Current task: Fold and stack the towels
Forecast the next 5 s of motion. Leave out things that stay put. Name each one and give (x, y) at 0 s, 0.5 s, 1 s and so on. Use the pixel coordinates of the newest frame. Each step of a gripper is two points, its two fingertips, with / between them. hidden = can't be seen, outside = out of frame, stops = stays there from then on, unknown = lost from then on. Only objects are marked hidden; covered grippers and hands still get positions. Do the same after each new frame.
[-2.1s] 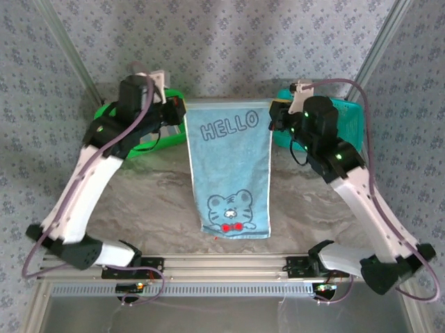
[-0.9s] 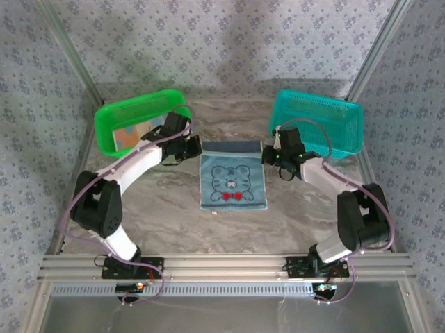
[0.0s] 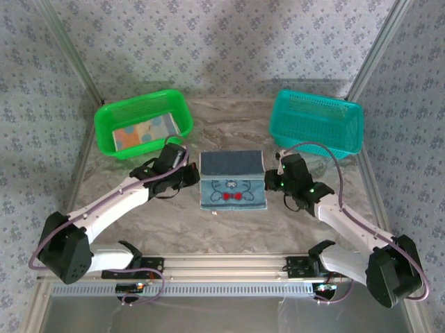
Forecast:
blue tiger-print towel: (233, 180) (233, 180) (233, 183) (233, 184) (232, 188) (231, 189) (231, 191) (228, 194) (226, 198) (223, 202) (223, 202)
robot's left gripper: (197, 176)/(197, 176) (198, 187)/(198, 187) (198, 196)/(199, 196) (198, 198)/(199, 198) (196, 195)/(196, 195) (196, 208)/(196, 208) (191, 217)/(197, 215) (198, 199)/(202, 198) (200, 209)/(202, 208) (187, 219)/(191, 218) (195, 184)/(195, 184)
robot's right gripper: (267, 175)/(267, 175) (267, 188)/(268, 188) (268, 196)/(268, 196) (268, 197)/(269, 197) (266, 198)/(267, 198) (265, 211)/(265, 211) (262, 215)/(266, 215) (262, 207)/(264, 207) (257, 211)/(257, 211) (251, 221)/(252, 221) (252, 194)/(253, 194)

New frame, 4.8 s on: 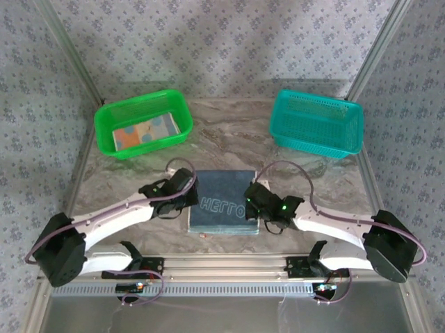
robot's left gripper: (191, 196)/(192, 196) (198, 175)/(198, 175) (194, 176)/(194, 176) (188, 172)/(191, 171) (188, 173)/(194, 172) (189, 172)/(194, 171) (190, 172)/(191, 171) (194, 172)/(194, 172) (194, 172)/(194, 172) (194, 171)/(194, 171) (190, 166)/(191, 166)
robot's right gripper: (250, 206)/(251, 206) (252, 179)/(253, 179) (252, 172)/(252, 172) (252, 169)/(254, 169) (254, 166)/(260, 166) (252, 166)/(258, 166) (256, 166)/(257, 166) (254, 162)/(256, 162) (252, 166)/(257, 167) (254, 167)/(254, 167) (256, 164)/(256, 164)

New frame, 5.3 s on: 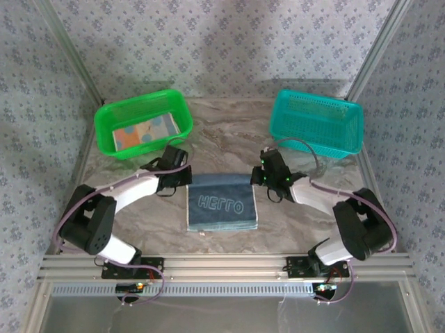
blue tiger-print towel: (222, 203) (221, 207) (221, 208) (221, 208) (221, 209) (221, 211) (221, 213) stops
robot's left gripper: (186, 177)/(186, 177) (175, 197)/(187, 195) (180, 197)/(188, 195) (186, 195)/(190, 194) (187, 195)/(187, 194) (185, 202)/(185, 202) (185, 217)/(185, 217) (183, 224)/(183, 224) (172, 227)/(185, 221) (178, 223)/(190, 218) (184, 220)/(194, 216)
robot's right gripper: (255, 173)/(256, 173) (251, 194)/(261, 194) (250, 191)/(257, 191) (250, 195)/(254, 194) (252, 193)/(252, 193) (256, 194)/(257, 194) (258, 213)/(259, 213) (258, 220)/(258, 220) (256, 219)/(266, 219) (247, 212)/(254, 211) (242, 212)/(247, 211)

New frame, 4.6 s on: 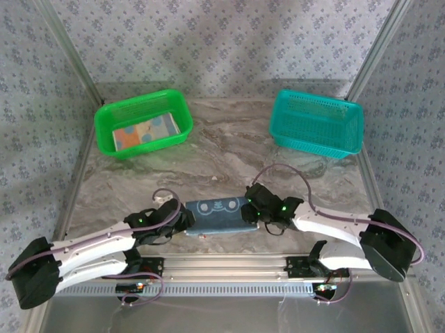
blue tiger-print towel: (220, 216) (220, 216) (219, 215) (213, 210) (180, 182) (151, 140) (147, 110) (155, 101) (167, 101) (169, 105) (163, 111)
robot's left gripper: (179, 222)/(191, 218) (184, 220)/(194, 216) (185, 220)/(191, 218) (187, 212)/(187, 212) (171, 167)/(171, 167) (140, 118)/(140, 118) (134, 85)/(134, 85) (151, 84)/(151, 84) (166, 78)/(166, 78) (159, 82)/(159, 82) (149, 91)/(149, 91)
robot's right gripper: (244, 212)/(250, 211) (243, 213)/(248, 212) (242, 212)/(250, 211) (252, 196)/(275, 195) (260, 195)/(283, 195) (260, 196)/(282, 196) (263, 199)/(285, 200) (266, 196)/(289, 199) stops

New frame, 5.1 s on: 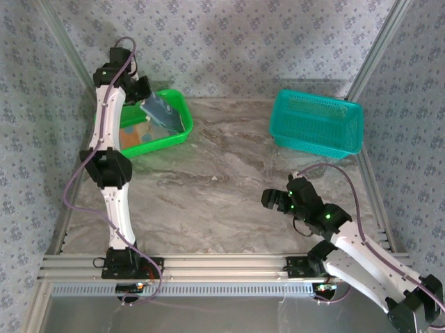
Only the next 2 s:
blue tiger-print towel: (161, 112) (154, 123) (151, 128) stops
robot's left gripper: (145, 96)/(146, 95) (122, 122)/(128, 120) (111, 129)/(133, 118) (136, 155)/(159, 144) (108, 180)/(133, 170)
robot's right gripper: (266, 195)/(289, 200) (265, 195)/(288, 200) (267, 194)/(290, 199) (291, 171)/(317, 178) (296, 167)/(322, 169)

